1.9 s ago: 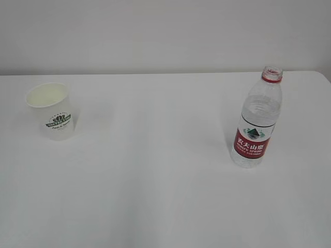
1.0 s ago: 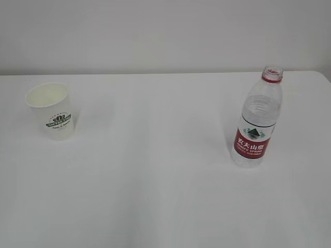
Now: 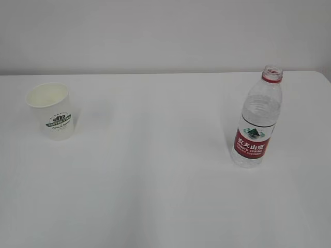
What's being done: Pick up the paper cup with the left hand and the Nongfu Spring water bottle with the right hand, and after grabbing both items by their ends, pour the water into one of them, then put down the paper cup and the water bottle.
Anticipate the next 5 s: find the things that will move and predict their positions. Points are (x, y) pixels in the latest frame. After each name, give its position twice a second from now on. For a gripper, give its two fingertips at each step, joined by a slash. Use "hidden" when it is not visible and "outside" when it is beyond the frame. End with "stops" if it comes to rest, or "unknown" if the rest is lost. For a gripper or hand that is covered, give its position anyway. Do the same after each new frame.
robot's left gripper: outside outside outside outside outside outside outside outside outside outside outside/(10, 137)
robot's right gripper: outside outside outside outside outside outside outside outside outside outside (329, 106)/outside

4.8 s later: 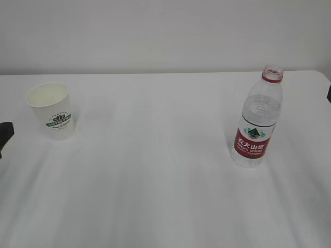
robot's left gripper: outside/(9, 126) outside/(21, 154) (14, 172)/(40, 178) (15, 175)/(41, 182) (17, 170)/(43, 176) (14, 168)/(46, 176) (11, 168)/(44, 175) (16, 154)/(49, 161) (18, 160)/(50, 167) stops
robot's right gripper: outside (324, 128)/outside (301, 138)/(330, 128) (286, 143)/(314, 133) (275, 157)/(300, 149) (273, 157)/(301, 149) (272, 155)/(304, 145) (264, 152)/(295, 141) (254, 152)/(282, 141) (248, 145)/(275, 134) (245, 138)/(271, 127)

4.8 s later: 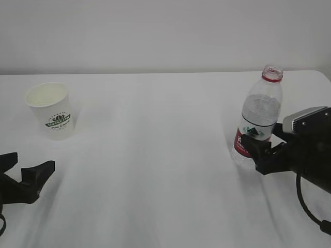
clear water bottle with red label: (258, 118) (258, 118) (258, 118) (256, 119) (253, 117) (257, 106) (259, 100) stops
robot's left gripper: (19, 160)/(50, 166) (19, 160)/(50, 166) (19, 160)/(49, 166) (20, 160)/(49, 166) (20, 160)/(48, 166) (21, 159)/(49, 165) (18, 153)/(47, 158) (29, 148)/(56, 152) (14, 140)/(40, 143) (30, 139)/(52, 142) (33, 139)/(55, 142)
robot's right gripper: (246, 140)/(272, 129) (240, 137)/(265, 126) (237, 133)/(261, 122) (237, 134)/(257, 124) (235, 135)/(252, 125) (239, 115)/(258, 103) (239, 117)/(258, 105) stops

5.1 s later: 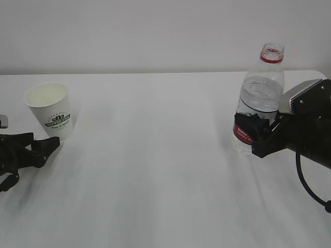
white paper cup: (52, 111) (52, 110) (54, 108) (56, 106) (57, 104) (59, 102) (63, 101) (69, 103) (67, 105) (62, 113) (66, 124)
clear water bottle with red label: (259, 101) (259, 101) (258, 102) (257, 102) (256, 103) (256, 103) (256, 103) (256, 103) (256, 103) (254, 108) (251, 111)
robot's left gripper: (33, 138)/(55, 141) (35, 137)/(56, 140) (40, 124)/(61, 128) (40, 115)/(61, 119) (51, 118)/(71, 122) (51, 112)/(74, 116) (65, 110)/(88, 115) (72, 111)/(89, 115) (73, 116)/(90, 122) (69, 121)/(86, 129) (79, 133)/(93, 144)
robot's right gripper: (239, 117)/(257, 106) (239, 117)/(257, 106) (239, 118)/(257, 106) (238, 119)/(255, 107) (237, 119)/(255, 107) (237, 120)/(254, 108) (237, 120)/(254, 108) (237, 120)/(254, 108) (237, 120)/(254, 108) (236, 125)/(253, 113) (232, 128)/(248, 114)

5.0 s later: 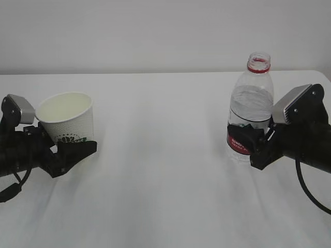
white paper cup: (67, 125) (82, 140) (104, 156) (122, 163) (137, 167) (151, 171) (155, 175) stops
clear water bottle with red label: (250, 111) (245, 117) (242, 121) (240, 122) (240, 124) (239, 125) (238, 124) (234, 118) (222, 117) (218, 110) (213, 104)
robot's left gripper: (80, 133)/(93, 145) (93, 149)/(102, 166) (119, 163)/(125, 185) (144, 174)/(151, 200) (158, 180)/(164, 208) (162, 174)/(168, 203) (167, 179)/(173, 210) stops
robot's right gripper: (231, 128)/(247, 114) (226, 135)/(240, 120) (223, 139)/(237, 123) (223, 140)/(237, 124) (222, 142)/(235, 126) (221, 143)/(234, 127) (220, 144)/(233, 127) (217, 138)/(229, 119) (208, 138)/(219, 118) (213, 136)/(222, 114) (208, 127)/(215, 102)

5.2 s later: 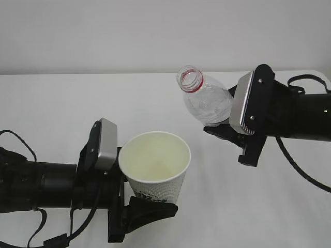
white paper cup: (155, 173) (155, 174) (155, 175) (155, 176) (156, 177) (156, 178) (159, 182) (165, 186) (164, 181) stops
clear water bottle with red label: (210, 102) (210, 106) (210, 109) (210, 113) (209, 111) (209, 105) (208, 100) stops
robot's left gripper: (167, 177)/(173, 207) (166, 176)/(173, 206) (167, 178)/(173, 208) (167, 180)/(173, 211) (168, 181)/(174, 212) (168, 181)/(174, 213) (173, 189)/(178, 222) (176, 188)/(181, 222) (176, 185)/(182, 218) stops
robot's right gripper: (208, 128)/(214, 102) (209, 128)/(213, 102) (210, 129)/(212, 101) (211, 128)/(211, 101) (208, 123)/(208, 95) (207, 115)/(208, 87) (205, 109)/(208, 81) stops

